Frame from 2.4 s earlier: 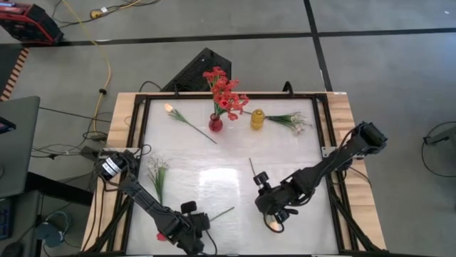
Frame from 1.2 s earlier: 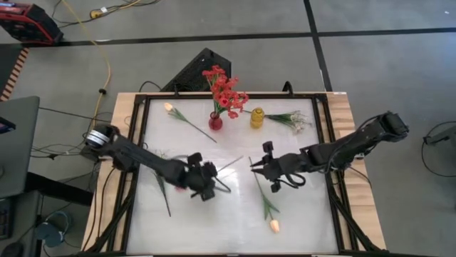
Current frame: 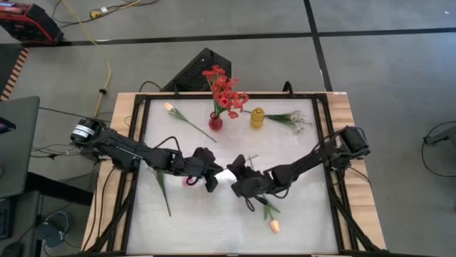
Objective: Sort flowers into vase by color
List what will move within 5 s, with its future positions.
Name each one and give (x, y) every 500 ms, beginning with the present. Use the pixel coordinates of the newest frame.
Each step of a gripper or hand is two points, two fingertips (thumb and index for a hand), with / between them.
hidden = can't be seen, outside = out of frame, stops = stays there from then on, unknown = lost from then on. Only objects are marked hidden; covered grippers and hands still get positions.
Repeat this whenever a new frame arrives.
red tulip: (217, 170) (229, 187) (261, 171) (242, 160) (236, 157) (232, 156) (224, 147) (199, 113) (196, 93) (202, 94) (206, 95)
robot's left gripper: (223, 169)/(223, 169) (218, 145)/(220, 149) (227, 146)/(228, 150) (247, 151)/(249, 162) (251, 151)/(252, 162) (250, 152)/(250, 152) (235, 144)/(235, 144) (207, 103)/(207, 103) (206, 91)/(206, 91) (211, 92)/(211, 92) (210, 94)/(210, 94)
robot's right gripper: (228, 167)/(228, 166) (242, 179)/(241, 179) (260, 168)/(260, 167) (249, 159)/(249, 159) (246, 156)/(246, 155) (245, 157)/(245, 154) (240, 174)/(238, 160) (243, 179)/(240, 164) (244, 179)/(241, 164) (244, 180)/(241, 165) (243, 175)/(240, 160)

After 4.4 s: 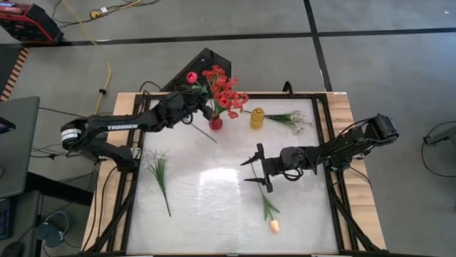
red tulip: (202, 94) (205, 95) (208, 96) (211, 98) (210, 100) stops
peach tulip: (264, 198) (264, 198) (264, 198) (264, 198) (264, 198) (264, 198) (264, 198) (264, 198) (264, 198) (273, 196) (271, 183)
robot's left gripper: (212, 92)/(212, 92) (210, 94)/(210, 94) (214, 100)/(214, 100) (215, 103)/(215, 103) (213, 104)/(216, 106) (208, 105)/(212, 109) (198, 119)/(201, 123) (206, 149)/(208, 155) (212, 156)/(213, 163) stops
robot's right gripper: (244, 180)/(241, 165) (243, 175)/(240, 160) (243, 175)/(240, 160) (254, 170)/(251, 155) (271, 170)/(268, 156) (275, 173)/(271, 159) (272, 182)/(266, 169) (268, 189)/(258, 182) (268, 198)/(257, 195) (273, 196)/(273, 196) (271, 176)/(271, 176)

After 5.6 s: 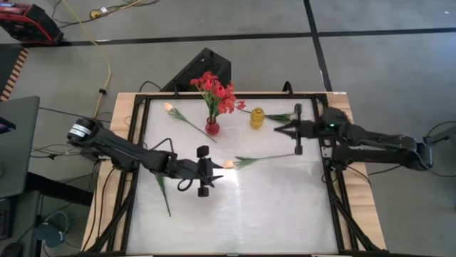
peach tulip: (256, 160) (256, 160) (256, 160) (256, 160) (258, 158) (259, 162) (261, 166) (262, 169) (264, 166) (268, 152) (271, 128)
robot's left gripper: (223, 168)/(224, 175) (226, 167)/(226, 174) (227, 169)/(226, 176) (227, 170)/(227, 177) (226, 170)/(226, 177) (226, 171)/(225, 178) (228, 170)/(227, 177) (228, 170)/(227, 177) (227, 170)/(226, 177) (227, 171)/(226, 177) (228, 179)/(227, 186)
robot's right gripper: (273, 131)/(273, 131) (269, 137)/(270, 132) (265, 164)/(263, 154) (260, 163)/(259, 156) (262, 154)/(262, 154) (268, 144)/(268, 143) (270, 172)/(268, 163) (266, 174)/(264, 166) (264, 177)/(264, 177) (261, 146)/(261, 145) (262, 103)/(262, 103)

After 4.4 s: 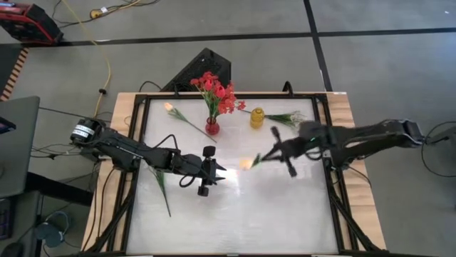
peach tulip: (267, 157) (270, 133) (274, 109) (277, 85) (271, 83) (270, 85) (267, 88) (263, 91) stops
robot's left gripper: (227, 171)/(225, 177) (229, 175)/(227, 182) (218, 167)/(218, 174) (216, 160)/(216, 167) (216, 159)/(216, 166) (216, 155)/(216, 161) (216, 156)/(216, 162) (216, 156)/(216, 162) (215, 157)/(216, 163) (211, 148)/(213, 153) (197, 132)/(201, 133)
robot's right gripper: (260, 160)/(260, 160) (262, 105)/(262, 104) (283, 96)/(283, 96) (272, 90)/(272, 90) (267, 88)/(267, 88) (265, 92)/(265, 91) (264, 93)/(264, 92) (260, 96)/(261, 94) (261, 102)/(264, 95) (265, 113)/(268, 106) (262, 129)/(263, 120)

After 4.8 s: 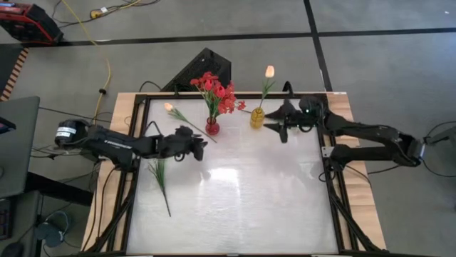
red tulip: (210, 103) (210, 103) (210, 103) (215, 95) (224, 87) (228, 87) (226, 91) stops
red tulip: (215, 108) (215, 108) (215, 108) (221, 99) (225, 93) (225, 93) (229, 93) stops
bunch of small red flowers: (217, 98) (217, 98) (217, 98) (214, 94) (218, 88) (221, 88) (222, 88) stops
red glass vase: (212, 126) (212, 126) (212, 126) (215, 125) (223, 116) stops
human hand: outside outside outside outside outside outside outside outside (226, 246)/(208, 243) (230, 248)/(213, 246) (233, 251)/(217, 250)
robot's left gripper: (204, 140)/(208, 142) (190, 125)/(195, 125) (193, 116)/(196, 121) (190, 122)/(189, 127) (189, 122)/(187, 127) (191, 122)/(190, 123) (207, 106)/(207, 107) (218, 90)/(225, 91) (218, 92)/(229, 94) (217, 92)/(228, 94) (221, 100)/(231, 103)
robot's right gripper: (263, 125)/(265, 116) (262, 132)/(262, 123) (262, 133)/(262, 124) (262, 148)/(261, 139) (262, 149)/(262, 140) (261, 142)/(262, 134) (262, 143)/(263, 135) (266, 149)/(267, 141) (269, 153)/(269, 145) (270, 154)/(270, 146) (272, 156)/(271, 149)

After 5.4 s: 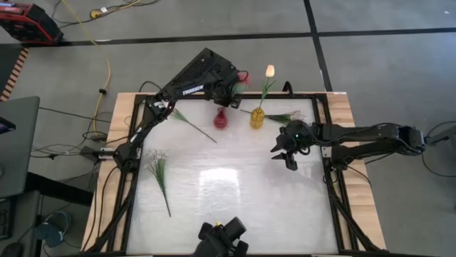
red tulip: (233, 93) (241, 101) (235, 96) (221, 106) (217, 119) (218, 128) (233, 139) (250, 147) (261, 151) (272, 155) (272, 155)
red tulip: (232, 98) (238, 106) (233, 103) (223, 111) (220, 123) (219, 133) (230, 143) (242, 146) (247, 140) stops
bunch of small red flowers: (228, 91) (234, 99) (227, 99) (211, 111) (207, 123) (208, 131) (229, 135) (246, 138) (254, 143) stops
red glass vase: (221, 119) (219, 128) (217, 137) (213, 145) (210, 152) (208, 157) (211, 156) (215, 152) (220, 153) stops
robot's left gripper: (225, 108)/(225, 109) (230, 114)/(230, 114) (227, 118)/(227, 118) (213, 126)/(213, 126) (213, 141)/(213, 141) (210, 146)/(211, 147) (204, 147)/(210, 151) (194, 146)/(199, 151) (220, 139)/(222, 149) (229, 152)/(228, 163) (227, 149)/(228, 159)
robot's right gripper: (271, 159)/(271, 152) (272, 165)/(271, 159) (274, 172)/(272, 165) (268, 169)/(266, 162) (253, 167)/(252, 159) (234, 171)/(233, 164) (224, 175)/(223, 168) (227, 172)/(227, 165) (253, 183)/(253, 176) (262, 185)/(262, 179) (262, 186)/(262, 179)

